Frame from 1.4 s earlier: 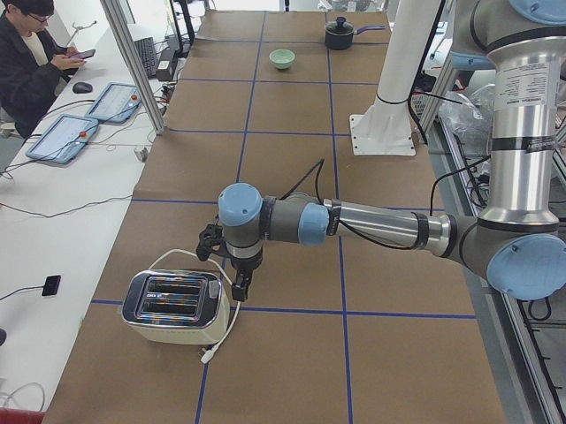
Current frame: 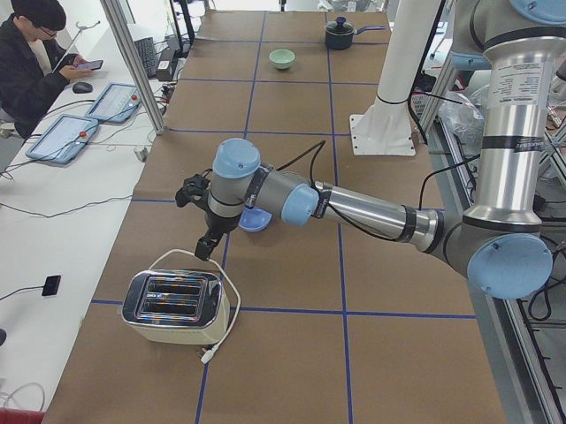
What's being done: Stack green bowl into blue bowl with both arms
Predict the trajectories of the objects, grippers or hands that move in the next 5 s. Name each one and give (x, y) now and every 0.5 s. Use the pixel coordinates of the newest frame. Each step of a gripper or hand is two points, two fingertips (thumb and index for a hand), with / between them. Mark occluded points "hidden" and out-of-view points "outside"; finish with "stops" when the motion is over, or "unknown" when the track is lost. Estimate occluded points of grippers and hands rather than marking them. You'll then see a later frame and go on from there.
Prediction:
blue bowl: (253, 215) (253, 215) (253, 215) (253, 215) (253, 215) (252, 215) (250, 206) (248, 181) (264, 153) (279, 128) (279, 127)
robot's left gripper: (205, 257)/(224, 233) (195, 233)/(217, 212) (225, 208)/(236, 186) (241, 206)/(249, 187) (252, 203)/(258, 191) (255, 204)/(258, 197) (256, 198)/(256, 197) (252, 168)/(253, 168) (272, 132)/(272, 132) (281, 118)/(281, 118) (280, 116)/(280, 116)

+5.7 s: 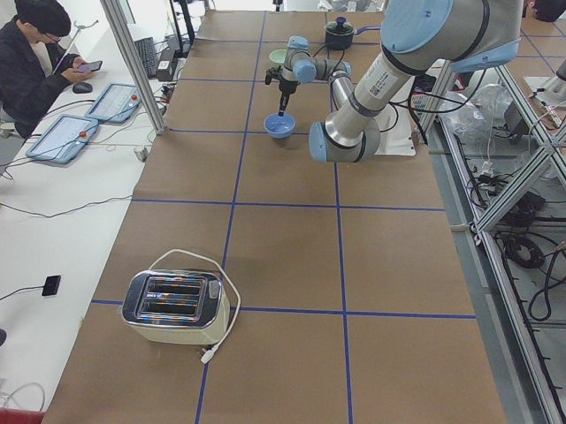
robot's left gripper: (281, 116)/(281, 115) (282, 117)/(282, 115) (281, 112)/(284, 104) (269, 120)/(277, 108) (238, 157)/(253, 142) (220, 226)/(239, 206) (227, 260)/(246, 234) (228, 262)/(247, 236) (228, 263)/(247, 237) (228, 263)/(247, 237) (233, 270)/(250, 243)
robot's right gripper: (276, 12)/(273, 6) (276, 12)/(273, 6) (275, 12)/(273, 5) (273, 12)/(272, 6) (273, 22)/(273, 15) (276, 34)/(277, 26) (276, 44)/(275, 37) (277, 50)/(276, 46) (280, 54)/(279, 50) stops

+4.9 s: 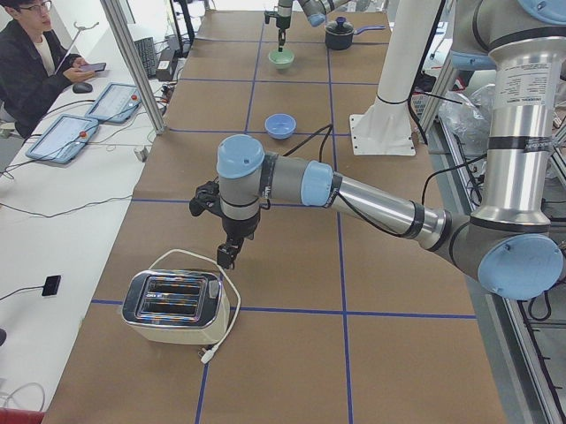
green bowl: (281, 58) (272, 61) (264, 65) (270, 86) (275, 107) (278, 117) (280, 121) stops
hand on the left: (82, 70)/(96, 73) (82, 70)/(96, 73) (82, 70)/(96, 73) (82, 70)/(96, 73) (82, 70)/(96, 73) (82, 70)/(96, 73) (82, 69)/(94, 72) (80, 67)/(88, 70) (78, 66)/(84, 69) (76, 68)/(82, 72) (76, 69)/(81, 73)
robot's left gripper: (230, 266)/(248, 240) (239, 288)/(252, 259) (250, 300)/(262, 270) stops
robot's right gripper: (279, 52)/(279, 52) (270, 48)/(270, 47) (266, 60)/(266, 59) (270, 88)/(271, 88) (279, 104)/(279, 103) (283, 110)/(284, 110) (284, 113)/(284, 112) stops

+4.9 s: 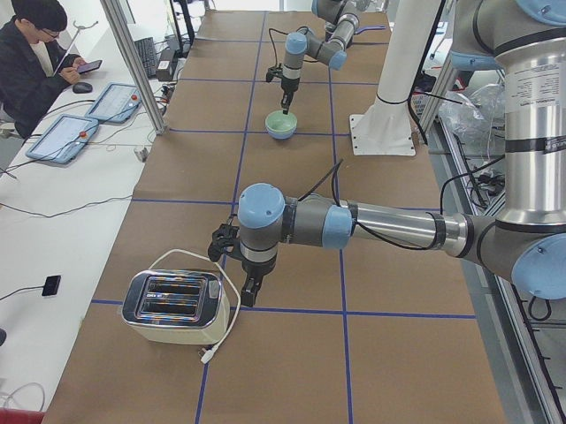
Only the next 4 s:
hand on the left: (75, 69)/(80, 73) (77, 68)/(83, 72) (78, 68)/(85, 71) (78, 67)/(85, 70) (74, 68)/(80, 71) (70, 69)/(75, 73) (51, 77)/(55, 81) (40, 84)/(45, 89) (49, 86)/(54, 91)
robot's left gripper: (251, 302)/(263, 271) (251, 302)/(263, 271) (252, 304)/(263, 273) (253, 302)/(261, 270) (252, 298)/(260, 266) (254, 304)/(262, 272) (258, 307)/(265, 275) stops
robot's right gripper: (285, 115)/(285, 114) (281, 115)/(284, 110) (259, 90)/(264, 81) (247, 47)/(249, 38) (266, 14)/(264, 5) (288, 6)/outside stops

